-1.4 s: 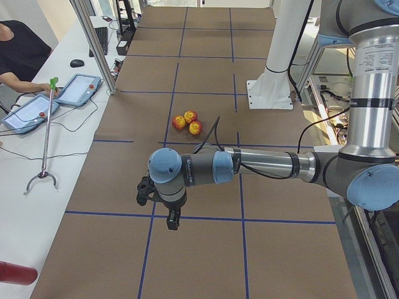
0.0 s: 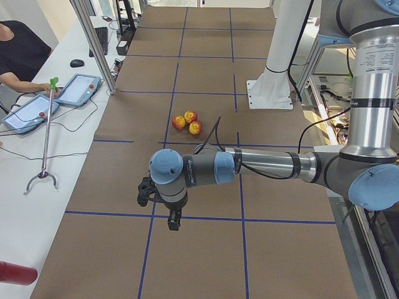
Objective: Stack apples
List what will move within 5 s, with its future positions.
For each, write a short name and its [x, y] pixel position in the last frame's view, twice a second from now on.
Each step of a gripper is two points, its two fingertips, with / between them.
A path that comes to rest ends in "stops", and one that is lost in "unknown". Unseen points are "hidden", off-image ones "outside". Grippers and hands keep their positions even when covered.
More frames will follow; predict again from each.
red-yellow apple: hidden hidden hidden [186, 168] [186, 168] [186, 168] [186, 168] [186, 168] [186, 168] [186, 165] [184, 148]
robot gripper: [174, 229]/[176, 211] [171, 220]/[174, 202] [169, 210]/[172, 193] [167, 201]/[170, 185] [170, 193]/[173, 178] [173, 184]/[177, 171] [177, 176]/[180, 164] [178, 175]/[182, 164] [178, 175]/[183, 164] [179, 173]/[183, 162] [180, 155]/[184, 145]

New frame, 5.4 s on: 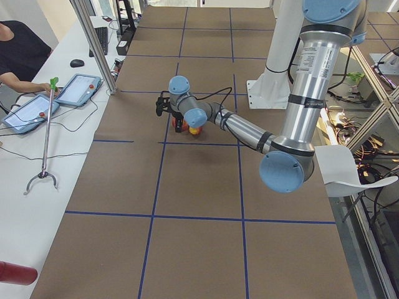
red-yellow apple: [182, 124] [185, 121] [187, 118] stops
robot gripper: [178, 131]/[181, 121] [183, 127]/[185, 118] [187, 124]/[188, 114] [188, 123]/[188, 113] [188, 123]/[188, 113] [188, 123]/[188, 112] [182, 129]/[184, 118] [175, 138]/[178, 126] [166, 176]/[171, 161] [160, 220]/[165, 201] [166, 231]/[168, 212]

